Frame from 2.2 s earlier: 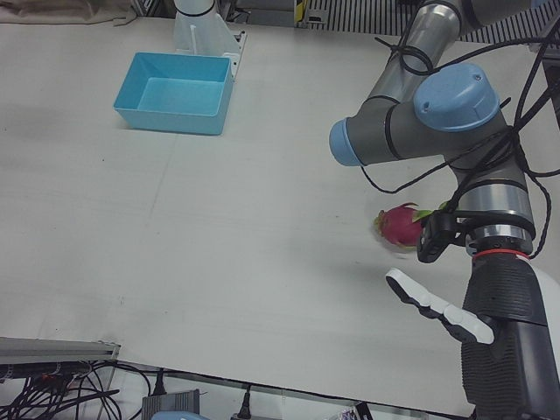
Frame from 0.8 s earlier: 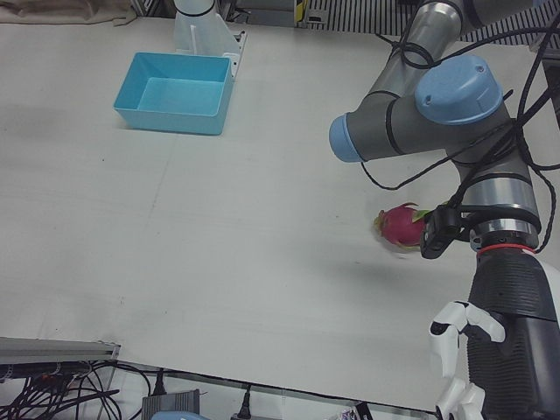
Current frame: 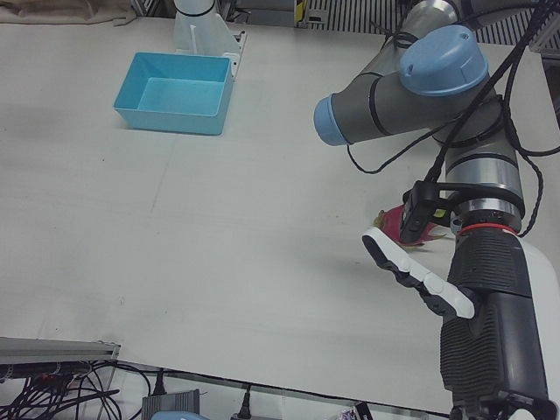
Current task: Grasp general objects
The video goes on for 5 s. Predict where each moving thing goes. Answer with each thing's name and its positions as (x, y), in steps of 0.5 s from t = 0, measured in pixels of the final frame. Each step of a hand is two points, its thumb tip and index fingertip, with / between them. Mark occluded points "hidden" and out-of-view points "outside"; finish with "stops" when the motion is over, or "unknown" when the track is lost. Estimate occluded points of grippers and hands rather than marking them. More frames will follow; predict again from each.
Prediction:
five-fingered robot hand: (367, 234)/(512, 418) (360, 179)/(448, 366) (352, 123)/(385, 312) (345, 68)/(323, 259) (380, 101)/(383, 255) (416, 135)/(442, 252) (439, 143)/(476, 240) (449, 141)/(485, 228) (440, 151)/(467, 232) (431, 162)/(450, 236) (419, 169)/(431, 241)

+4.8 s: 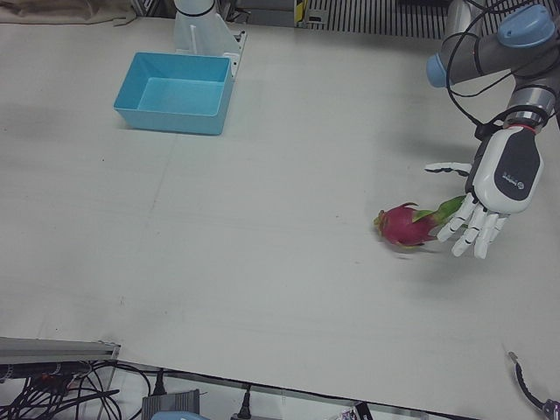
five-fingered robot hand: (426, 168)/(440, 238) (410, 170)/(419, 244) (406, 174)/(416, 250) (405, 177)/(415, 250) (403, 178)/(410, 245) (401, 181)/(407, 245) (399, 185)/(408, 250) (397, 189)/(408, 256) (396, 195)/(409, 258) (396, 200)/(408, 255) (395, 203)/(407, 252)

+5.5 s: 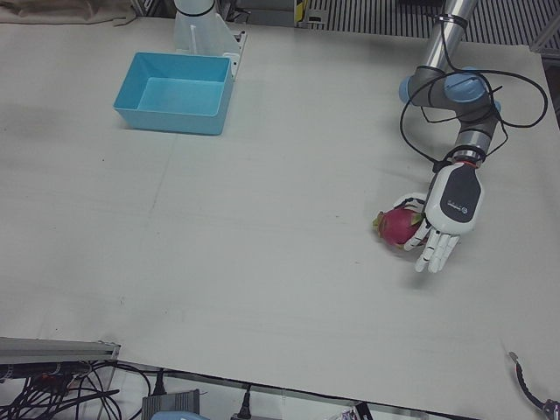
pink dragon fruit: (412, 225) (405, 221) (384, 207) (361, 193) (343, 182) (346, 181) (350, 180) stops
five-fingered robot hand: (395, 206)/(406, 249) (388, 202)/(400, 243) (369, 185)/(379, 230) (355, 167)/(366, 212) (364, 149)/(386, 186) (394, 141)/(423, 195) (425, 132)/(459, 203) (427, 125)/(447, 194) (425, 124)/(440, 191) (429, 125)/(451, 195) (433, 127)/(462, 199)

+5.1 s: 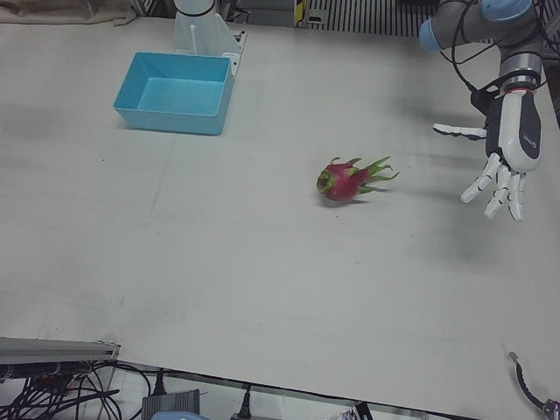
five-fingered robot hand: (434, 127)/(464, 199) (430, 126)/(457, 199) (427, 124)/(451, 199) (421, 132)/(446, 206) (415, 141)/(440, 215) (416, 142)/(447, 221) (412, 143)/(446, 225) (408, 144)/(444, 229) (378, 138)/(401, 224) (333, 127)/(335, 214) (318, 117)/(309, 205)

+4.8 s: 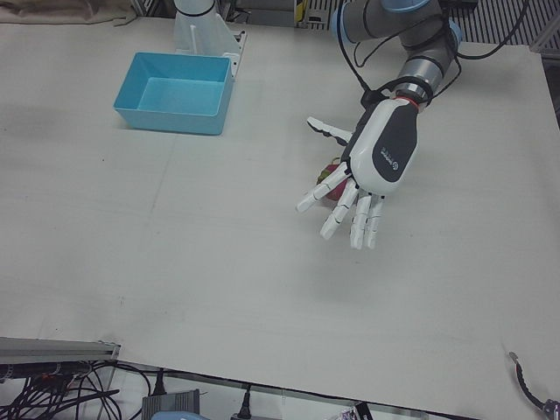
five-fingered robot hand: (308, 121)/(298, 209) (331, 113)/(323, 200) (349, 111)/(343, 192) (365, 113)/(361, 185) (367, 112)/(358, 182) (369, 117)/(360, 189) (376, 128)/(374, 200) (380, 133)/(382, 206) (380, 131)/(381, 205) (379, 133)/(383, 207) (377, 142)/(391, 217)

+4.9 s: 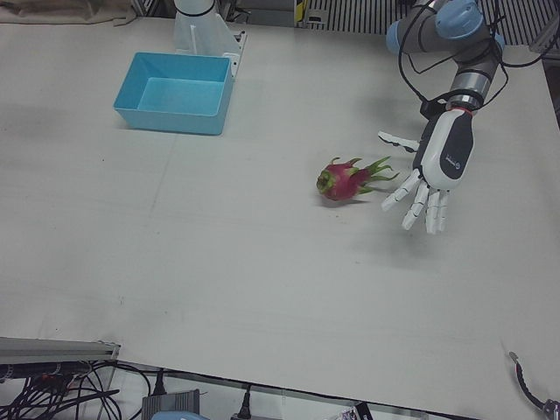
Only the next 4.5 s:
five-fingered robot hand: (379, 134)/(384, 208) (371, 165)/(411, 243) (363, 195)/(438, 278) (359, 160)/(439, 231) (360, 113)/(417, 172) (362, 108)/(388, 170) (364, 103)/(359, 168) (363, 106)/(340, 173) (358, 121)/(336, 186) (353, 135)/(332, 199)

